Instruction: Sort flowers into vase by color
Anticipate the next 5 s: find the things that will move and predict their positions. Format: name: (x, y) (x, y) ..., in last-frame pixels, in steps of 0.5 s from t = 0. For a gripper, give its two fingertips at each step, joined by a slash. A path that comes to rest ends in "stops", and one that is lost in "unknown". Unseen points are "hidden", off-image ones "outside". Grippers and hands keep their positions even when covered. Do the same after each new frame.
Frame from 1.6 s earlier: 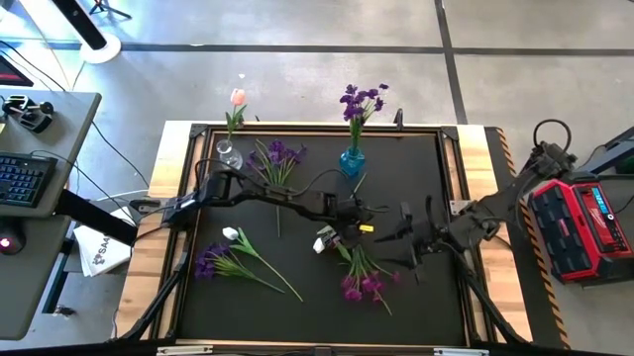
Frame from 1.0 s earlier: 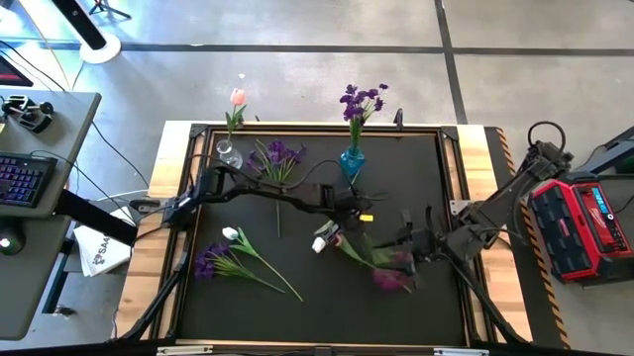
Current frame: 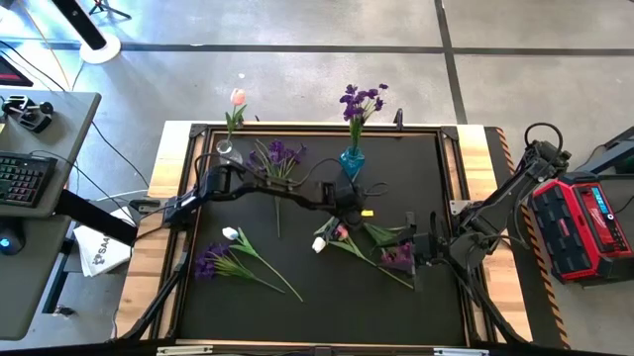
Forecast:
magenta flower bunch: (388, 245) (398, 229) (408, 213) (392, 203) (352, 187) (331, 178) (336, 175) (345, 171) (365, 148) (385, 119) (375, 120)
left gripper: (360, 224)/(363, 222) (366, 215)/(368, 212) (372, 205)/(374, 202) (352, 204)/(354, 201) (320, 202)/(322, 199) (303, 199)/(304, 196) (306, 194)/(307, 191) (315, 191)/(314, 186) (315, 189)/(313, 177) (314, 183)/(310, 169) (314, 183)/(310, 169)
right gripper: (376, 265)/(373, 246) (371, 284)/(369, 265) (365, 302)/(365, 284) (366, 294)/(368, 277) (345, 261)/(348, 244) (322, 221)/(326, 206) (320, 204)/(325, 190) (326, 197)/(330, 185) (344, 168)/(346, 165) (365, 140)/(367, 137) (359, 141)/(361, 138)

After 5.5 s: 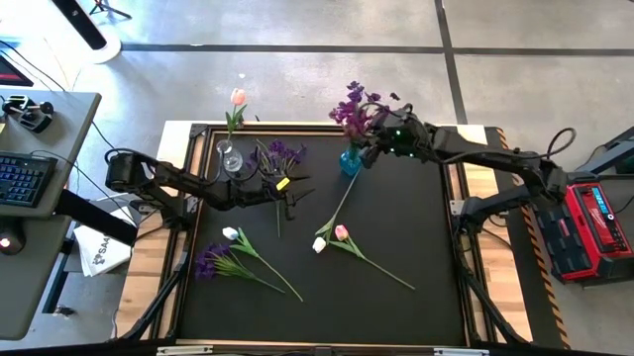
magenta flower bunch: (359, 124) (365, 126) (369, 129) stops
white tulip: (252, 253) (252, 253) (252, 253) (252, 253) (252, 253) (252, 253) (253, 253) (254, 253) (260, 245) (269, 223) (266, 224)
left gripper: (315, 190)/(311, 176) (314, 190)/(311, 177) (314, 191)/(310, 178) (312, 193)/(308, 180) (304, 199)/(300, 185) (276, 211)/(274, 196) (265, 228)/(264, 216) (257, 245)/(260, 238) (256, 251)/(260, 247) (266, 228)/(270, 222) (261, 229)/(267, 220)
right gripper: (359, 141)/(364, 132) (371, 164)/(380, 149) (379, 190)/(389, 173) (370, 217)/(378, 204) (366, 220)/(374, 208) stops

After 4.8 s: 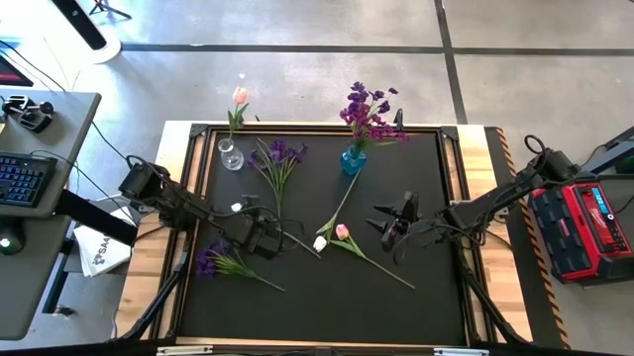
white tulip: (266, 224) (266, 224) (274, 209) (275, 209) (273, 207) (270, 204) (270, 203) (270, 203) (268, 203) (263, 205) (259, 206)
left gripper: (262, 229)/(267, 221) (261, 227)/(267, 219) (268, 214)/(276, 208) (268, 215)/(277, 207) (271, 214)/(280, 207) (270, 213)/(278, 205) (270, 213)/(278, 204) (270, 213)/(278, 203) (268, 213)/(277, 202) (265, 215)/(273, 204) (262, 217)/(269, 206)

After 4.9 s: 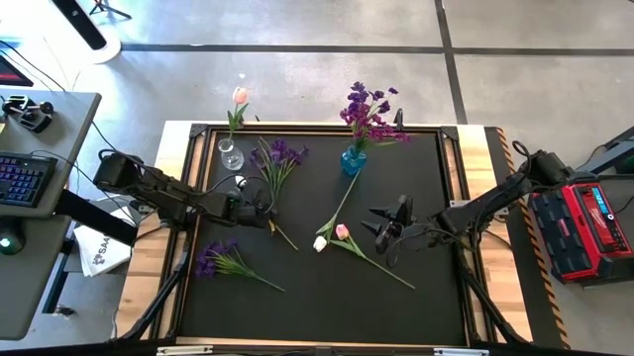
white tulip: (260, 206) (257, 208) (257, 206) (257, 206) (265, 191) (256, 178) (242, 154) (230, 122) (221, 98) (221, 102) (227, 108)
purple flower bunch: (278, 169) (278, 169) (278, 169) (280, 169) (289, 170) stops
left gripper: (263, 217)/(270, 206) (258, 218)/(266, 206) (256, 214)/(263, 206) (255, 211)/(259, 208) (258, 201)/(260, 198) (252, 185)/(251, 182) (241, 160)/(238, 157) (231, 129)/(227, 127) (223, 105)/(219, 103) (222, 108)/(216, 104) (229, 115)/(213, 104)

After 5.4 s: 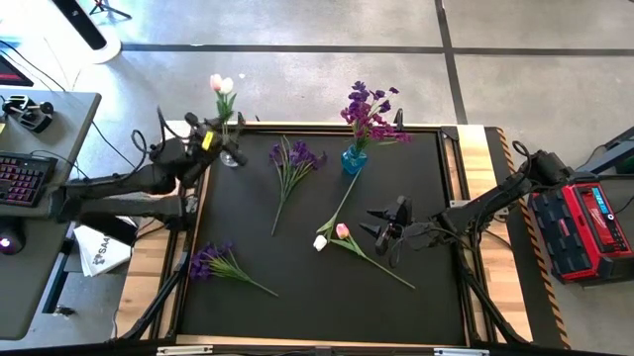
purple flower bunch: (293, 171) (293, 171) (293, 171) (293, 171) (298, 172) (301, 172) (314, 175) (326, 200) (333, 223) (337, 235) (335, 230)
left gripper: (234, 125)/(220, 116) (268, 169)/(257, 161) (280, 202)/(272, 190) (288, 200)/(278, 192) (288, 194)/(283, 189) (284, 188)/(282, 185) (289, 188)/(288, 185) (298, 207)/(298, 204) (305, 222)/(305, 220) (309, 228)/(309, 225) (309, 226)/(309, 223)
right gripper: (359, 225)/(367, 211) (358, 235)/(364, 221) (350, 237)/(355, 222) (346, 240)/(350, 225) (346, 240)/(350, 225) (345, 241)/(349, 226) (340, 242)/(344, 227) (342, 244)/(343, 226) (344, 241)/(344, 223) (343, 235)/(343, 218) (332, 232)/(332, 216)

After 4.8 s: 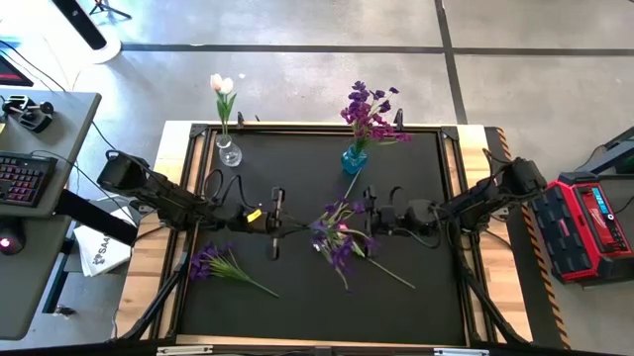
purple flower bunch: (337, 236) (334, 226) (333, 226) (336, 218) (342, 192) (353, 155) (353, 131) (360, 125) stops
left gripper: (310, 228)/(310, 225) (308, 224)/(308, 222) (309, 225)/(309, 221) (308, 220)/(307, 211) (305, 206)/(301, 194) (301, 202)/(296, 190) stops
right gripper: (341, 230)/(341, 214) (323, 231)/(323, 216) (317, 227)/(317, 217) (323, 220)/(324, 216) (341, 202)/(342, 198) (358, 163)/(360, 159) (356, 147)/(358, 143) (359, 142)/(361, 138) (360, 138)/(363, 133) (363, 146)/(370, 135) (369, 155)/(379, 139)

